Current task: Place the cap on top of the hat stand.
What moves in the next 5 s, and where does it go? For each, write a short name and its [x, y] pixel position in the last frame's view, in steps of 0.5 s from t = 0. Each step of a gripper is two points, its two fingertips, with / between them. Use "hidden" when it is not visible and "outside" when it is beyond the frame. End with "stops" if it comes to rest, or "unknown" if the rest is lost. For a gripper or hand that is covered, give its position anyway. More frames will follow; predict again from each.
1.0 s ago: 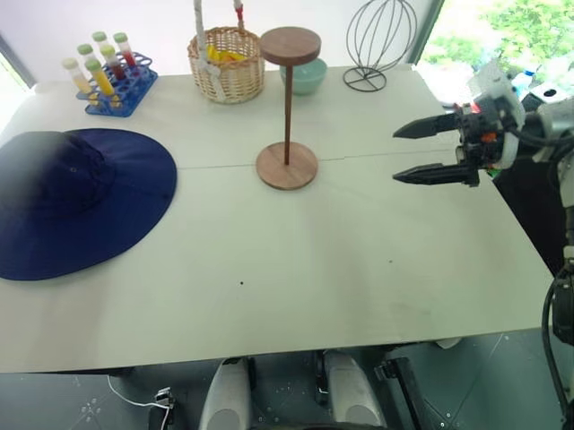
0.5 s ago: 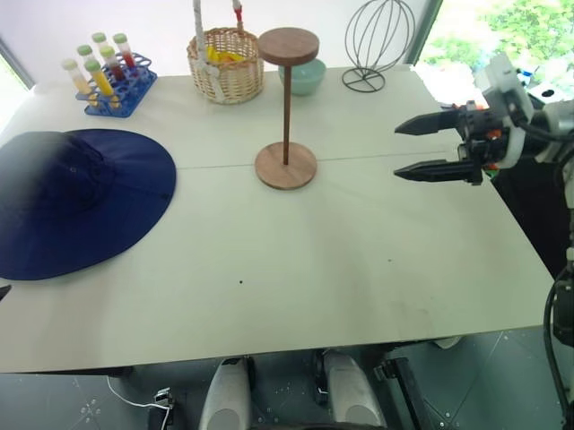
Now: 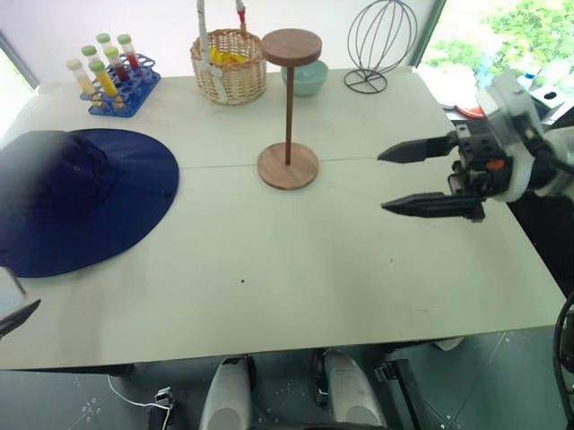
navy blue wide-brimmed hat: [77, 202] [77, 202] [85, 196] [90, 190] [89, 181] [82, 124] [154, 52] [197, 37] [244, 32] [294, 25] [327, 16]
left gripper: [4, 260]/[40, 300] [54, 242]/[63, 262] [71, 220]/[78, 238] [84, 200]/[90, 213] [75, 201]/[78, 204] [68, 118]/[72, 122] [90, 0]/[94, 0] [129, 0]/[132, 0] [179, 0]/[183, 0] [220, 0]/[223, 0] [220, 0]/[223, 0]
right gripper: [377, 159]/[380, 206] [377, 160]/[378, 210] [379, 145]/[376, 195] [380, 133]/[375, 182] [381, 132]/[376, 179] [413, 101]/[401, 150] [443, 82]/[421, 132] [484, 61]/[452, 109] [493, 64]/[459, 111] [500, 70]/[462, 115] [503, 69]/[466, 113]

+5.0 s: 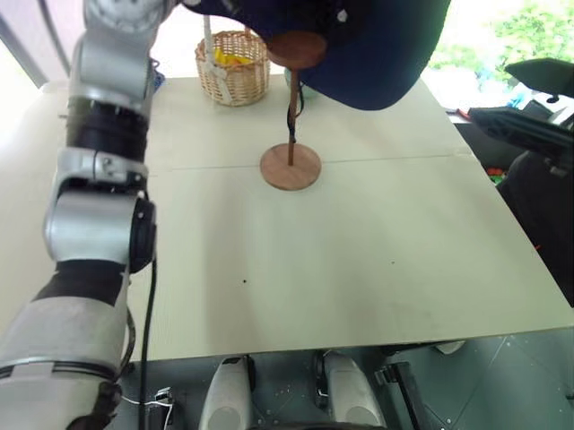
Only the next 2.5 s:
navy blue wide-brimmed hat: [327, 16] [296, 47] [283, 95] [278, 121] [293, 124] [297, 124]
left gripper: [220, 0]/[223, 0] [197, 0]/[201, 0] [224, 97]/[227, 101] [218, 152]/[223, 162] [206, 155]/[219, 178] [188, 156]/[206, 185]
right gripper: [503, 69]/[466, 113] [497, 69]/[461, 110] [492, 67]/[457, 105] [480, 88]/[447, 126] [473, 89]/[441, 126] [465, 89]/[435, 125]

